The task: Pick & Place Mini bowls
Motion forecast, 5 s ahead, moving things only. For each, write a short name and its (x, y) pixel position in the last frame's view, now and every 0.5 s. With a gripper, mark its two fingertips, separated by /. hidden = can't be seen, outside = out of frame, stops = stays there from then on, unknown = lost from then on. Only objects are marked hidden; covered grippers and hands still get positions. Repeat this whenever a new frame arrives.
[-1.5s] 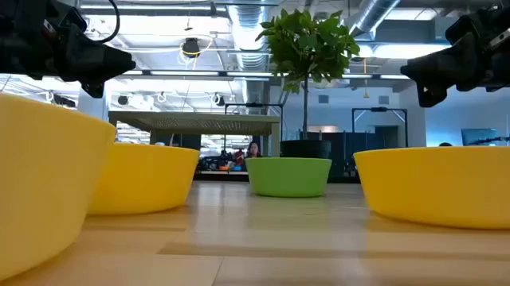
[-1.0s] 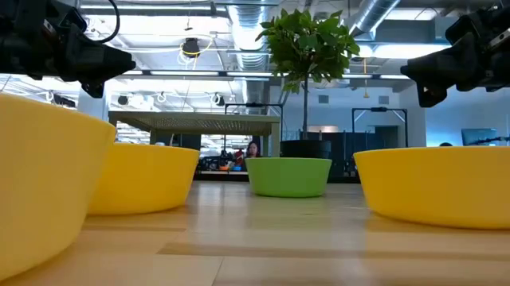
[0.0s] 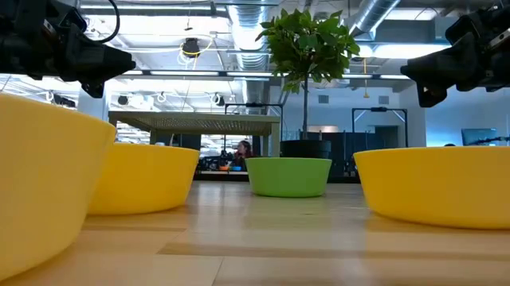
robot's left gripper: (134, 64)/(131, 59) (134, 64)/(131, 59) (134, 64)/(131, 59) (134, 64)/(131, 59) (134, 64)/(131, 59) (134, 64)/(131, 59) (134, 64)/(131, 59) (134, 64)/(131, 59) (135, 48)/(131, 41) (129, 15)/(122, 5) (178, 16)/(175, 7)

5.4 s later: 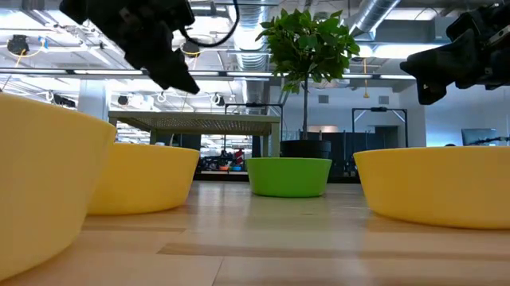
orange bowl: hidden hidden hidden hidden hidden hidden (170, 63) (191, 82) (196, 104) stops
robot's left gripper: (196, 90)/(192, 85) (132, 117)/(130, 113) (108, 153)/(105, 153) (107, 150)/(104, 151) (103, 161)/(100, 161) (111, 148)/(111, 148) (164, 34)/(164, 34) (193, 69)/(193, 69) (197, 101)/(197, 101) (198, 101)/(198, 101) (199, 69)/(199, 70)
robot's right gripper: (406, 61)/(400, 67) (406, 53)/(400, 59) (406, 53)/(400, 59) (406, 53)/(400, 59) (406, 53)/(400, 59) (406, 52)/(400, 58) (406, 52)/(400, 58) (407, 44)/(401, 49) (408, 11)/(402, 17) (352, 28)/(348, 33) (311, 60)/(309, 64)

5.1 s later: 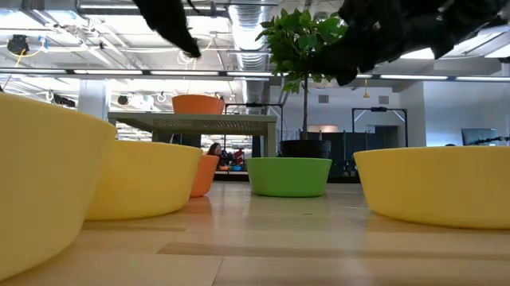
green bowl: hidden hidden hidden hidden hidden hidden (127, 76) (138, 97) (149, 105) stops
robot's left gripper: (198, 54)/(198, 53) (119, 21)/(109, 6) (34, 117)/(15, 112) (4, 161)/outside (33, 128)/(33, 128) (105, 54)/(105, 54) (107, 62)/(107, 62) (121, 92)/(122, 92) (132, 101)/(133, 101) (132, 101)/(136, 101) (137, 82)/(142, 80)
robot's right gripper: (304, 63)/(302, 68) (295, 72)/(294, 76) (295, 70)/(293, 74) (295, 69)/(293, 73) (295, 69)/(293, 73) (295, 68)/(293, 72) (293, 64)/(291, 68) stops

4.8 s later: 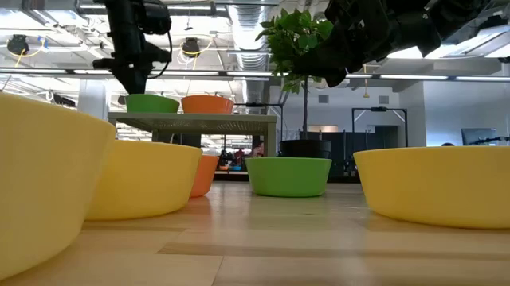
yellow bowl: (453, 187) (453, 187) (453, 187) (453, 187) (453, 187) (453, 187) (418, 152) (316, 98) (263, 79) (256, 87) (256, 97)
robot's left gripper: (134, 98)/(140, 97) (161, 33)/(163, 28) outside outside (178, 11)/(175, 5) (179, 9)/(176, 3) (181, 2)/outside (181, 0)/outside outside stops
robot's right gripper: (293, 64)/(291, 68) (293, 53)/(291, 58) (305, 29)/(300, 37) (292, 19)/(287, 30) (383, 116)/(376, 122) (405, 162)/(390, 168) (393, 149)/(392, 150) (295, 68)/(295, 68) (276, 81)/(277, 81) (271, 84)/(271, 84) (271, 96)/(272, 96)

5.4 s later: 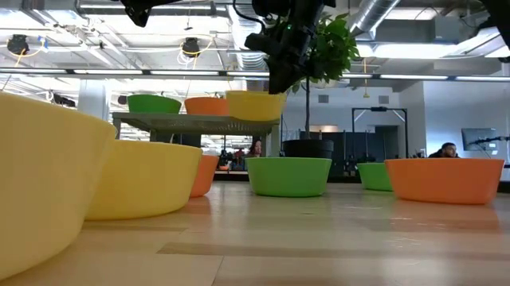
yellow bowl: (256, 106) (260, 105) (254, 103) (248, 94) (249, 91) (250, 88) (250, 87) (246, 87) (239, 72) (233, 65) (232, 66)
robot's left gripper: outside outside outside (241, 72)/(239, 78) (237, 89)/(236, 93) (240, 88)/(240, 89) (237, 79)/(237, 79) (237, 80)/(237, 80) (228, 43)/(228, 43) (223, 51)/(223, 51) (222, 51)/(222, 51)
robot's right gripper: (270, 100)/(271, 100) (271, 100)/(272, 100) (269, 99)/(270, 99) (264, 91)/(265, 91) (265, 91)/(266, 92) (267, 84)/(269, 86) (291, 58)/(292, 62) (269, 1)/(265, 8) (264, 31)/(262, 34) (243, 45)/(240, 46) (237, 40)/(234, 40)

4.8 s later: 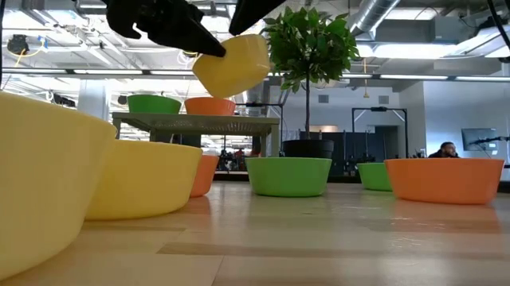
yellow bowl: (232, 66) (233, 65) (245, 67) (259, 78) (265, 95) (263, 103) (262, 107) stops
robot's left gripper: (223, 51)/(223, 51) (222, 48)/(222, 48) (226, 44)/(226, 43) (222, 40)/(222, 42) (182, 6)/(183, 5) (175, 6)/(176, 6) (175, 6)/(176, 6) (175, 6)/(176, 6) (176, 4)/(177, 3) (178, 2)/outside (180, 1)/outside
robot's right gripper: (236, 36)/(233, 37) (245, 46)/(242, 47) (246, 52)/(245, 52) (257, 72)/(257, 72) (257, 88)/(257, 88) (251, 99)/(251, 100) (250, 108)/(250, 108) (247, 107)/(250, 107) (249, 81)/(250, 82) (289, 13)/(286, 17) (337, 33)/(332, 39)

